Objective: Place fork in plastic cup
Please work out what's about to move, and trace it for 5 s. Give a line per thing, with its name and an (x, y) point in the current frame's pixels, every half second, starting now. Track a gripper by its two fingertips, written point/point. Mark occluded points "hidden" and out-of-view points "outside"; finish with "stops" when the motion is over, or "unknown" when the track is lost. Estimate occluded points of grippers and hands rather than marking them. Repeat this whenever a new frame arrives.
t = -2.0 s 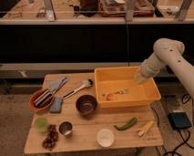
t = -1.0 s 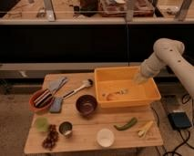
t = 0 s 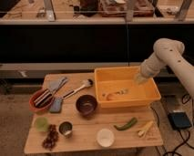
robot's right gripper: (135, 86)/(133, 79) (135, 86)/(133, 79) (134, 85)/(131, 78) (126, 86)/(122, 80) (122, 92)/(118, 82) (122, 96)/(115, 80) (123, 96)/(117, 81) (123, 96)/(116, 81) (119, 99)/(113, 84) (118, 100)/(111, 85) (118, 101)/(112, 87)

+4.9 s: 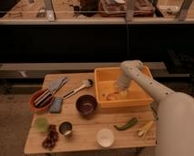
metal fork: (115, 93) (115, 93) (117, 96) (119, 90) (121, 85) (118, 81) (105, 80) (86, 84) (81, 86) (71, 87) (60, 90)
robot's right gripper: (118, 101)/(112, 86) (117, 100)/(114, 93) (117, 98)/(115, 94) (120, 92)/(118, 88) (123, 86)/(121, 81) (120, 83)/(119, 79) (107, 81)/(105, 77) (88, 84)/(85, 80) (88, 84)/(85, 80) (84, 84)/(81, 80) (62, 90)/(57, 86)

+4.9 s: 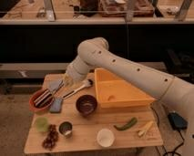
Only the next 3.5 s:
metal fork: (63, 88) (49, 98) (38, 108) (41, 112) (43, 114) (43, 115) (44, 116) (45, 117)
robot's right gripper: (67, 88)/(63, 84) (42, 99)/(37, 95) (42, 108)/(37, 105) (44, 109)/(40, 105) (46, 110)/(42, 106) (46, 112)/(42, 109) (49, 114)/(43, 109) (54, 117)/(36, 106)

